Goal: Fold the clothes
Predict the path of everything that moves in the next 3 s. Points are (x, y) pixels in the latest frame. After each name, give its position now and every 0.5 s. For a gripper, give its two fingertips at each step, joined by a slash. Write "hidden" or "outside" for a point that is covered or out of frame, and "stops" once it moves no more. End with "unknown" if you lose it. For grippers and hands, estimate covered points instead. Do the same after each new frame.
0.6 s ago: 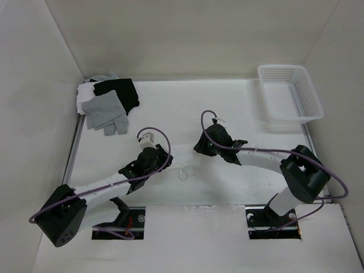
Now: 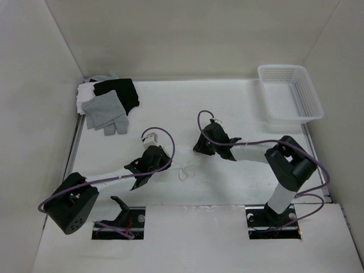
robot's left gripper: (170, 159)/(171, 159) (164, 157)/(165, 157) (165, 153)/(168, 152) (173, 149)/(176, 148) (166, 145)/(171, 142) (154, 148)/(162, 144) (141, 156)/(152, 150)
robot's right gripper: (195, 148)/(198, 150) (200, 149)/(200, 149) (200, 144)/(204, 145) (197, 154)/(197, 154) (194, 156)/(198, 158) (209, 142)/(211, 143) (230, 147)/(238, 151)

